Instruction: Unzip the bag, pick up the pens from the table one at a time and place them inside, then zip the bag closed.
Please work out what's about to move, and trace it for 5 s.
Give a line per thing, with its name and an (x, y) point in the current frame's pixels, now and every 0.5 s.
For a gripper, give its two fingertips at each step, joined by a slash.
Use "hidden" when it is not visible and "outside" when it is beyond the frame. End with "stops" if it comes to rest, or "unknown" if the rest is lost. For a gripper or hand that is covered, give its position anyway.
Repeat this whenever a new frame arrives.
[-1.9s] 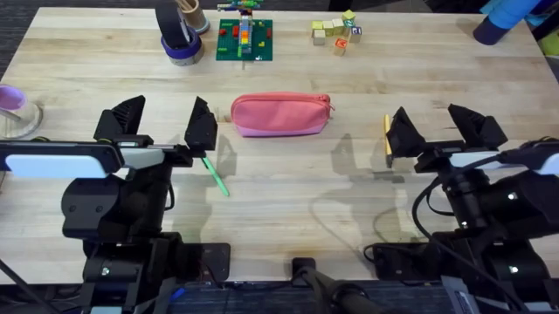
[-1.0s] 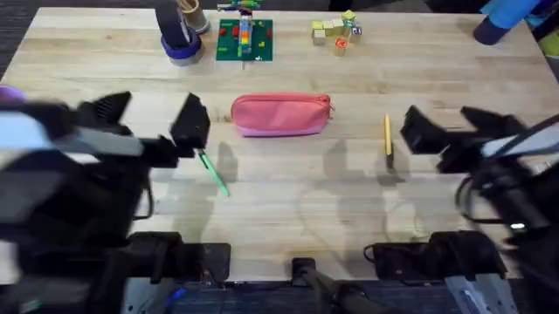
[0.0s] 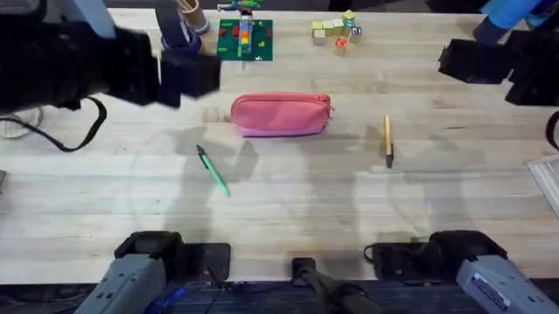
robot's left gripper: (151, 45)/(209, 59) (193, 62)/(227, 100) (216, 69)/(226, 114) (226, 79)/(232, 118) (236, 86)/(241, 120) (249, 86)/(252, 120) (251, 106)/(251, 107) stops
robot's right gripper: (450, 52)/(510, 56) (461, 24)/(524, 29) (461, 24)/(524, 29) (461, 24)/(524, 29) (456, 30)/(517, 34) (445, 35)/(503, 40) (444, 36)/(502, 41) (391, 71)/(433, 49) (368, 85)/(398, 60) (355, 90)/(381, 71) (347, 89)/(371, 85)

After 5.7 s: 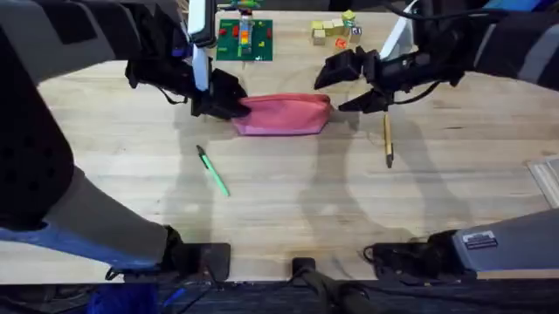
robot's right gripper: (319, 85)/(341, 104) (313, 86)/(334, 109) (315, 89)/(325, 102) (319, 96)/(320, 96) (322, 82)/(322, 82) (323, 76)/(323, 76) (309, 58)/(336, 54) (314, 87)/(362, 84) (309, 91)/(355, 93) (297, 106)/(341, 106) (285, 108)/(327, 110)

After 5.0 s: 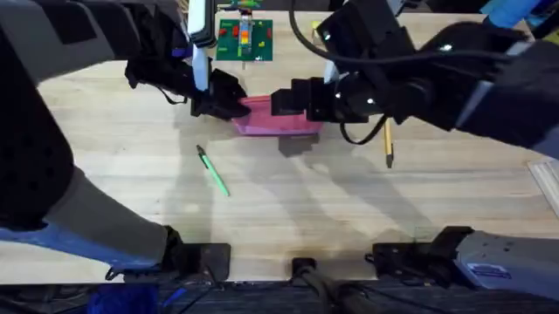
pink zippered pencil bag: (282, 114) (282, 114) (282, 114) (281, 114) (280, 113) (280, 112) (280, 112) (272, 111) (263, 107) (258, 101) (256, 97)
robot's left gripper: (251, 107)/(251, 107) (251, 107)/(251, 107) (251, 107)/(251, 107) (250, 107)/(250, 107) (250, 107)/(250, 107) (249, 106)/(249, 106) (249, 106)/(249, 106) (244, 107)/(244, 107) (235, 105)/(235, 105) stops
robot's right gripper: (285, 108)/(327, 110) (291, 103)/(331, 108) (294, 100)/(326, 105) (310, 101)/(320, 103) (315, 102)/(316, 102) (317, 95)/(317, 95) (316, 91)/(316, 91) (297, 98)/(297, 98) (272, 91)/(272, 91) (272, 70)/(272, 70) (267, 60)/(267, 60)

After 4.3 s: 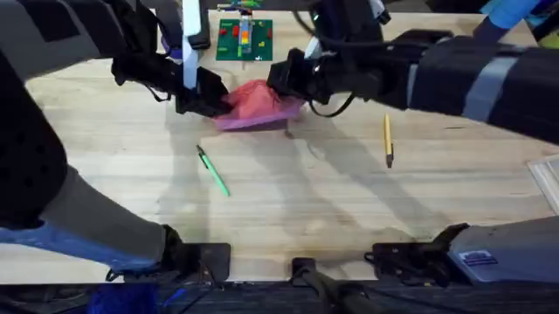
pink zippered pencil bag: (259, 105) (257, 96) (255, 98) (261, 102) (266, 107) stops
robot's right gripper: (272, 86)/(272, 86) (267, 61)/(267, 61) (261, 65)/(261, 65) (251, 64)/(251, 65) (250, 68)/(274, 77) (285, 75)/(333, 71) (279, 75)/(328, 71) (273, 71)/(319, 88) (274, 75)/(319, 93) (272, 93)/(314, 108) (275, 88)/(312, 106)

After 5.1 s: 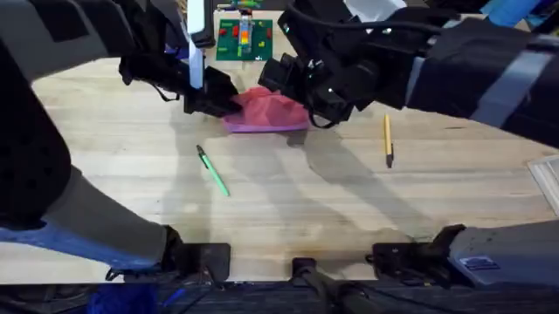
robot's right gripper: (276, 88)/(313, 106) (278, 90)/(310, 107) (289, 95)/(303, 103) (296, 98)/(301, 101) (298, 99)/(299, 100) (300, 96)/(300, 96) (297, 94)/(297, 94) (287, 82)/(287, 82) (284, 77)/(284, 77) (277, 79)/(277, 79) (248, 84)/(248, 84)

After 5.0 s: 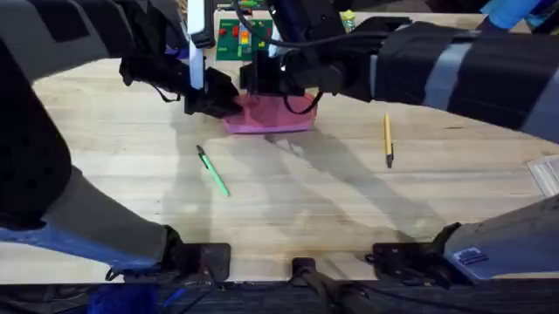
robot's left gripper: (244, 105)/(244, 105) (243, 106)/(243, 106) (246, 103)/(246, 103) (249, 100)/(249, 100) (247, 102)/(247, 102) (251, 100)/(251, 100) (251, 93)/(252, 105) (247, 84)/(250, 118) (215, 70)/(225, 108) (209, 67)/(221, 110) (209, 67)/(221, 110)
robot's right gripper: (248, 84)/(248, 84) (234, 85)/(234, 85) (252, 82)/(252, 82) (245, 86)/(245, 86) (227, 92)/(227, 92) (220, 94)/(259, 83) (286, 63)/(331, 45) (284, 49)/(328, 19) (286, 35)/(288, 34) (283, 70)/(283, 70) (279, 89)/(279, 89)

